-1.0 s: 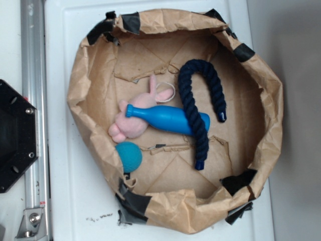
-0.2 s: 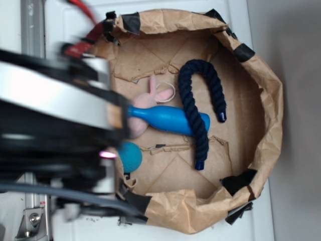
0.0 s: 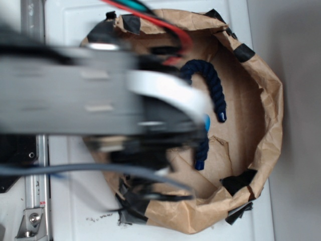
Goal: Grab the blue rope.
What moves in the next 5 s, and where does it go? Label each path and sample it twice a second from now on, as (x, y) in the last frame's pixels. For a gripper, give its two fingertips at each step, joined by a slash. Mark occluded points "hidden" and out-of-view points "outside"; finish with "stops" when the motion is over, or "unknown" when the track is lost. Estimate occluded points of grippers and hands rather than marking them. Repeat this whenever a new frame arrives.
dark blue rope: (200, 104) (200, 104) (200, 104) (200, 102) (199, 102) (201, 110) (203, 120) (198, 115) (195, 111) (192, 110) (191, 109)
blue plastic bottle: (171, 119) hidden (171, 119) hidden hidden hidden hidden hidden hidden hidden (181, 107)
black robot gripper: (150, 73)/(148, 171) (186, 98)/(175, 162) (193, 129)/(178, 174) (191, 115)/(177, 157) (194, 90)/(182, 135) (199, 102)/(192, 131) (201, 109)/(197, 130) (194, 94)/(192, 139) (185, 96)/(196, 143) (184, 111)/(199, 151) (184, 128)/(195, 165)

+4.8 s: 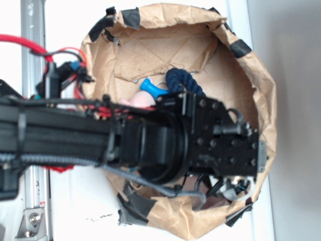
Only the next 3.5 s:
dark blue rope: (191, 109) (191, 108) (189, 103) (189, 101) (189, 100) (189, 99) hidden hidden
blue plastic bottle: (181, 107) (180, 106) (180, 101) (178, 96) (173, 89) (167, 83) hidden hidden
black robot gripper: (185, 123)/(199, 161) (185, 133)/(190, 169) (190, 129)/(184, 165) (189, 121)/(183, 155) (186, 115)/(184, 140) (188, 113)/(184, 128) (198, 114)/(194, 131) (209, 115)/(204, 134)

